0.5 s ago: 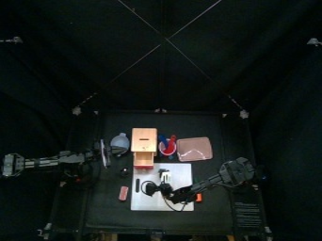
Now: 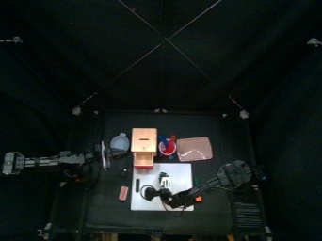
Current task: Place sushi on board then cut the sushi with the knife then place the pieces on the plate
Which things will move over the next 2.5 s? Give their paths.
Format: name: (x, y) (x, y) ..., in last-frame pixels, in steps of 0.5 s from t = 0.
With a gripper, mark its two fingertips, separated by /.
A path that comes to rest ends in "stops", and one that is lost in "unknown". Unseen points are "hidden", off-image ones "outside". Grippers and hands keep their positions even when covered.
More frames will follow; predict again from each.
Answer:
dark green sushi roll: (163, 180) (162, 184) stops
left gripper: (127, 151)/(127, 152) (127, 151)/(127, 153) (127, 151)/(127, 152) (126, 148)/(126, 149) (125, 145)/(125, 146) (124, 144)/(124, 145)
right gripper: (162, 174)/(161, 186) (165, 180)/(161, 198) (174, 172)/(169, 191) (183, 149)/(177, 167) (179, 139)/(180, 148) (172, 139)/(177, 142)

